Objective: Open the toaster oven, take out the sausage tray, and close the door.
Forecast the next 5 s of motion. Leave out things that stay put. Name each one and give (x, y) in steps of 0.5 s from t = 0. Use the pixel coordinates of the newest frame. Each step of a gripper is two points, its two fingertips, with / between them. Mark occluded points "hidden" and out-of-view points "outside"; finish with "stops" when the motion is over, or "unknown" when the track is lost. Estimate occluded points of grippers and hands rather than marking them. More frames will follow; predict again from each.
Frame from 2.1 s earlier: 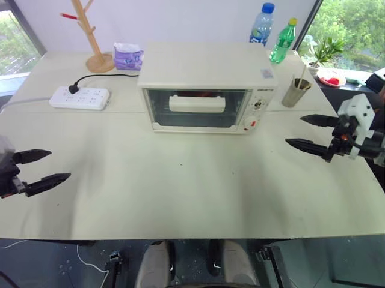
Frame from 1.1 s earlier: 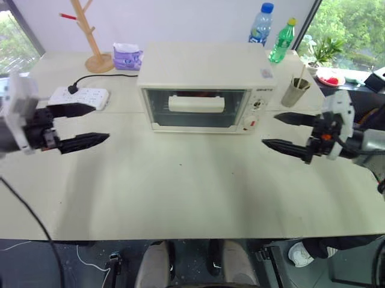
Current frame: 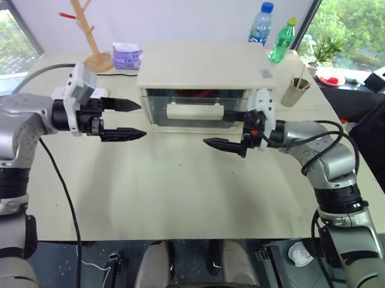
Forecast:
glass oven door with white handle: (195, 113) (192, 120) (192, 125) (195, 128) (194, 141) (195, 154) (193, 154) stops
left gripper: (142, 107)/(147, 133) (156, 82)/(161, 94) (158, 106)/(161, 108) (161, 116)/(164, 114) (163, 134)/(167, 133) (163, 147)/(166, 148) (150, 122)/(153, 133) (143, 117)/(150, 138) (144, 115)/(151, 136) (145, 113)/(153, 133) (147, 110)/(155, 130)
right gripper: (214, 115)/(203, 140) (209, 125)/(198, 151) (208, 133)/(196, 157) (230, 136)/(218, 160) (264, 136)/(256, 165) (260, 121)/(249, 145) (241, 114)/(226, 137) (204, 113)/(190, 126) (188, 102)/(186, 118) (186, 101)/(184, 116) (185, 101)/(184, 112)

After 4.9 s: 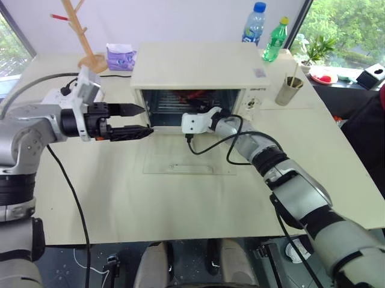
ridged metal baking tray: (189, 98) (190, 97) (190, 104) (196, 117) (199, 130) (196, 139) (190, 143) (186, 146) (186, 144) (181, 145) (162, 151)
red sausage: (184, 92) (185, 91) (185, 95) (190, 106) (189, 118) (185, 125) (178, 129) (173, 131) (183, 142) (189, 152) (173, 157)
red sausage: (199, 92) (201, 91) (207, 96) (214, 108) (214, 116) (211, 121) (204, 123) (199, 125) (210, 130) (216, 136) (197, 138)
left gripper: (146, 110)/(155, 130) (150, 109)/(158, 128) (155, 102)/(161, 121) (153, 104)/(159, 121) (149, 112)/(154, 128) (140, 141)/(143, 148) (156, 150)/(156, 155) (173, 154)/(168, 158) (174, 157)/(170, 160) (171, 160)/(167, 163) (155, 168)/(153, 171)
right gripper: (185, 100)/(184, 112) (185, 106)/(184, 110) (185, 115)/(185, 119) (191, 129)/(192, 133) (195, 143)/(197, 147) (195, 150)/(196, 154) (190, 154)/(192, 157) (187, 157)/(189, 160) (190, 156)/(193, 161) (198, 152)/(199, 166) (224, 155)/(223, 177)

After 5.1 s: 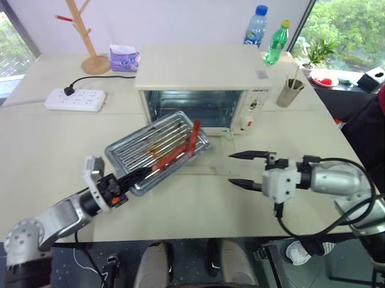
glass oven door with white handle: (191, 154) (193, 154) (195, 154) (196, 142) (198, 122) (199, 110) (199, 110) (200, 110) (205, 111) (200, 111) (187, 112)
ridged metal baking tray: (158, 152) (118, 160) (80, 166) (80, 170) (92, 172) (116, 169) (161, 165) (193, 164) (200, 162) (196, 166) (188, 165)
red sausage: (170, 158) (138, 164) (109, 168) (108, 172) (118, 176) (137, 176) (171, 177) (196, 178) (204, 174) (200, 170) (191, 168)
red sausage: (194, 138) (161, 138) (131, 138) (130, 142) (143, 150) (166, 156) (205, 166) (233, 176) (240, 176) (237, 177) (226, 175)
left gripper: (152, 169)/(150, 172) (120, 180)/(118, 183) (89, 187)/(87, 192) (87, 190)/(86, 194) (96, 191)/(94, 195) (115, 186)/(112, 190) (150, 179)/(147, 181) (176, 174)/(173, 176) (184, 170)/(180, 172) (174, 168)/(171, 170) (113, 176)/(125, 185)
right gripper: (229, 156)/(227, 179) (240, 155)/(238, 176) (245, 156)/(242, 174) (244, 155)/(242, 172) (244, 151)/(242, 169) (251, 153)/(248, 172) (265, 158)/(259, 178) (271, 162)/(262, 182) (270, 162)/(261, 181) (267, 161)/(258, 180) (263, 156)/(254, 174)

